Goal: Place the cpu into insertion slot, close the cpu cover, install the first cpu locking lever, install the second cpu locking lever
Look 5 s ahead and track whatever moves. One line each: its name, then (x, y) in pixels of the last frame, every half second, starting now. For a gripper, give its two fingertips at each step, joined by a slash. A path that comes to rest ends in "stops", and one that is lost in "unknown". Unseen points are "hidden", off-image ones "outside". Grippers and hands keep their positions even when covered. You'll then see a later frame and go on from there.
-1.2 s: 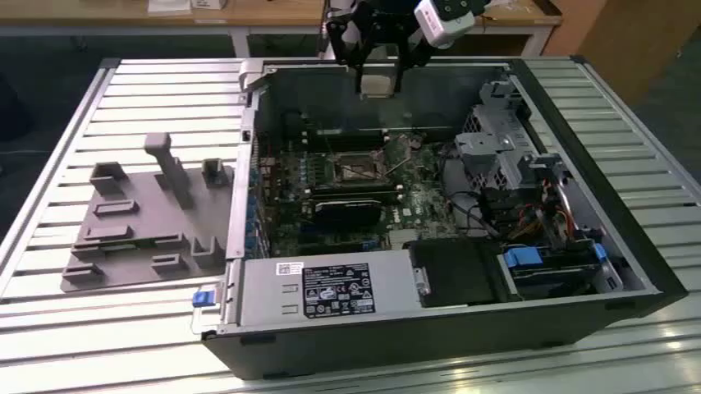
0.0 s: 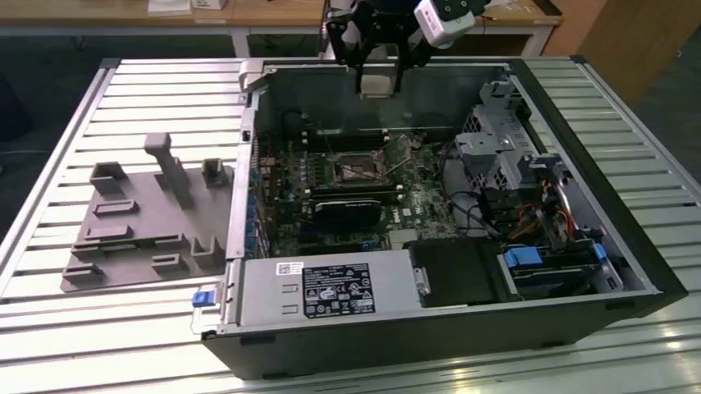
silver CPU chip: (376, 85) (374, 90) (373, 95) (372, 100) (371, 105) (368, 111) (367, 115) (367, 120) (366, 125) stops
gripper: (390, 97)/(359, 96) (389, 100)/(358, 100) (386, 105)/(356, 105) (385, 110)/(355, 110) (384, 115)/(354, 115) (381, 120)/(352, 120) (380, 124)/(351, 124) (379, 129)/(350, 129) (378, 133)/(350, 133) stops

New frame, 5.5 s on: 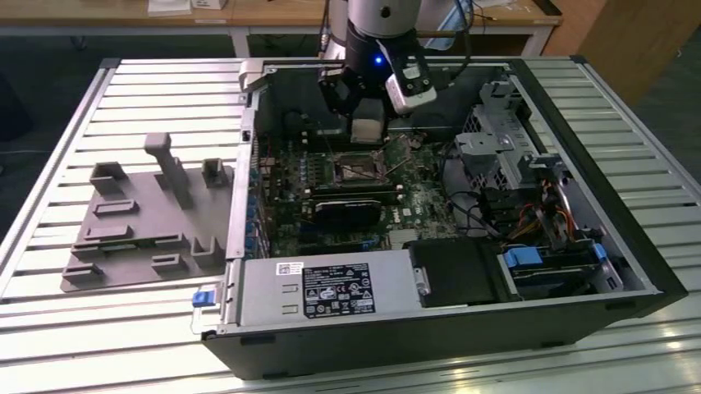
gripper: (380, 139)/(351, 137) (380, 140)/(352, 137) (381, 142)/(354, 136) (382, 143)/(355, 136) (382, 145)/(356, 136) (383, 147)/(358, 137) (383, 149)/(359, 137) (383, 151)/(361, 138) (383, 153)/(363, 139) stops

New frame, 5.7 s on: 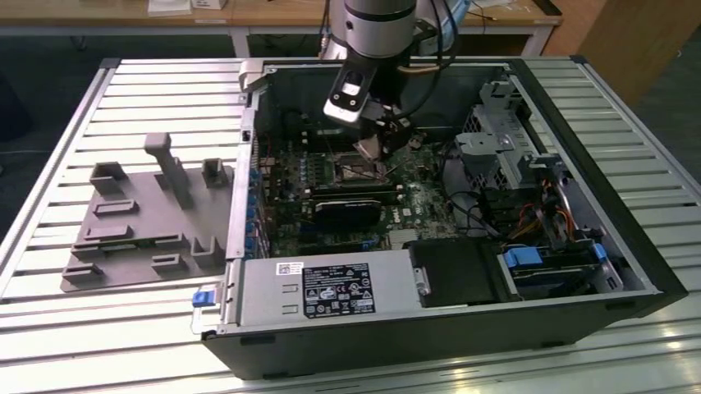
gripper: (382, 163)/(367, 146) (381, 167)/(368, 148) (381, 169)/(369, 151) (380, 173)/(369, 154) (379, 174)/(369, 155) (377, 176)/(370, 156) (376, 176)/(370, 157) (375, 175)/(369, 155) (374, 174)/(369, 155) stops

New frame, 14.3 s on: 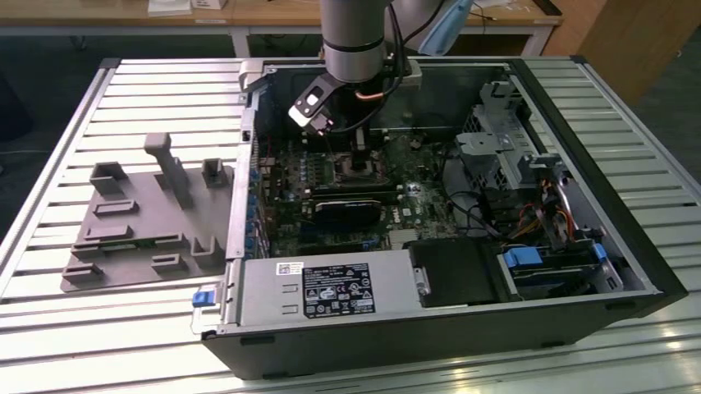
gripper: (358, 173)/(357, 165) (358, 172)/(357, 166) (358, 169)/(358, 168) (358, 168)/(358, 168) (358, 165)/(358, 165) (358, 160)/(358, 160) (359, 154)/(359, 154) stops

